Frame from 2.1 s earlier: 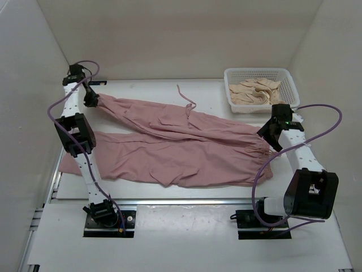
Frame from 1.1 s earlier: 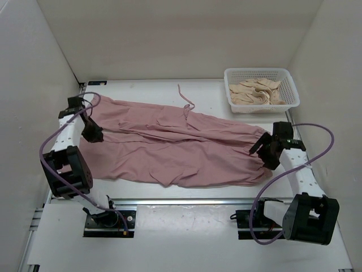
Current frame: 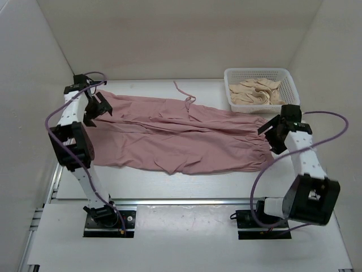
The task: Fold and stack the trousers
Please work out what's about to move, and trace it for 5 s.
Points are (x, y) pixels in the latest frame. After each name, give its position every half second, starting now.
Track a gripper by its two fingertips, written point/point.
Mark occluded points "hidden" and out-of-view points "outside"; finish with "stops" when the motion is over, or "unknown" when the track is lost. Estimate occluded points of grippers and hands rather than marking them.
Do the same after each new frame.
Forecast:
pink trousers: (174, 135) (174, 135) (174, 135) (174, 134) (175, 134) (175, 134) (174, 132) (174, 132) (176, 134) (179, 134) (183, 128)
robot's left gripper: (96, 126)/(110, 115) (85, 162)/(97, 148) (83, 166)/(91, 154) (86, 158)/(86, 158) (78, 144)/(78, 144) (80, 144)/(80, 144) (72, 131)/(72, 131) (64, 134)/(64, 134) (78, 107)/(78, 107) (97, 96)/(97, 96) (103, 78)/(103, 78)
robot's right gripper: (260, 135)/(271, 149) (262, 137)/(275, 150) (261, 138)/(274, 151) (260, 140)/(273, 153) (251, 167)/(260, 181) (253, 162)/(255, 167) (268, 149)/(268, 149) (278, 166)/(278, 166) (281, 158)/(281, 158) (277, 147)/(277, 147) (274, 140)/(274, 140)

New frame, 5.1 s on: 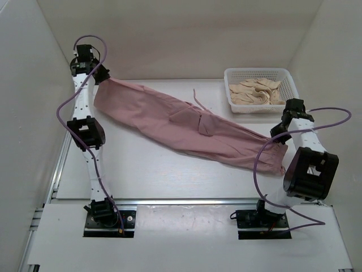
pink trousers: (183, 127) (186, 129) (186, 129) (186, 127) (187, 120) (188, 110) (188, 138) (187, 151) (187, 151) (188, 150) (194, 149)
robot's left gripper: (108, 77)/(108, 77) (98, 89)/(109, 78) (91, 110)/(104, 100) (105, 112)/(112, 105) (111, 103)/(111, 103) (95, 83)/(95, 83) (76, 140)/(87, 125) (81, 149)/(90, 135) (84, 150)/(91, 140) (88, 134)/(88, 134) (134, 97)/(134, 97)
robot's right gripper: (275, 140)/(275, 141) (273, 128)/(285, 143) (255, 161)/(266, 178) (252, 160)/(262, 177) (262, 158)/(262, 158) (278, 122)/(278, 122) (275, 146)/(285, 165) (272, 132)/(283, 150) (268, 132)/(278, 150) (267, 133)/(278, 151) (269, 124)/(280, 141)

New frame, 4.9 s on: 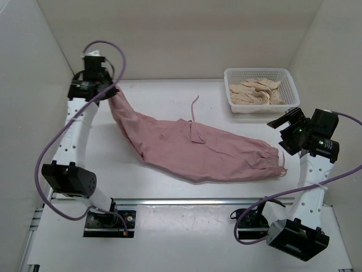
pink trousers: (192, 148) (202, 151) (202, 151) (202, 151) (202, 151) (202, 150) (204, 151) (203, 151) (203, 151) (196, 150) (169, 144)
robot's left gripper: (114, 92)/(114, 92) (162, 143)/(181, 146) (181, 138)/(194, 141) (177, 146)/(190, 151) (180, 149)/(181, 150) (174, 127)/(174, 127) (192, 137)/(192, 137) (181, 129)/(199, 132) (134, 139)/(150, 135) (144, 145)/(144, 145) (112, 127)/(112, 127)
robot's right gripper: (269, 124)/(280, 141) (268, 125)/(279, 143) (265, 130)/(276, 147) (262, 131)/(274, 147) (261, 133)/(273, 149) (261, 133)/(273, 149) (261, 133)/(273, 149) (261, 133)/(273, 149) (261, 133)/(273, 149) (261, 133)/(273, 149) (257, 142)/(269, 157)

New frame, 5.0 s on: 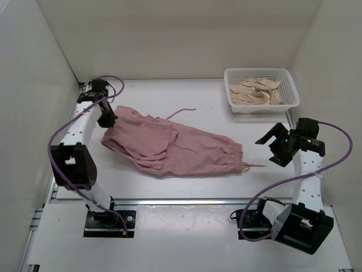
pink trousers: (169, 144) (142, 141) (155, 144) (159, 142) (159, 142) (159, 142) (160, 144) (161, 147) (164, 150) stops
robot's left gripper: (112, 127)/(112, 127) (118, 108)/(118, 108) (160, 114)/(162, 114) (174, 122)/(186, 122) (132, 125)/(140, 123) (122, 131)/(130, 127) (121, 131)/(129, 127) (128, 132)/(137, 130) (137, 157)/(137, 157) (140, 121)/(140, 121) (146, 131)/(146, 131)
robot's right gripper: (257, 142)/(269, 157) (247, 144)/(261, 157) (248, 144)/(262, 157) (242, 144)/(255, 154) (193, 132)/(206, 134) (187, 133)/(187, 133) (185, 131)/(185, 131) (189, 142)/(206, 142) (188, 153)/(188, 153) (187, 138)/(187, 138) (193, 141)/(193, 141)

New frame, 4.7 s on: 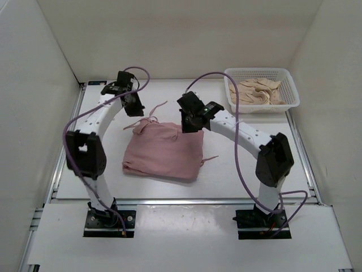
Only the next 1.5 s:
robot's left gripper: (143, 115)/(143, 115) (145, 131)/(145, 131) (108, 105)/(127, 96) unknown
robot's right gripper: (186, 131)/(186, 131) (193, 138)/(193, 138) (220, 110)/(242, 114) unknown

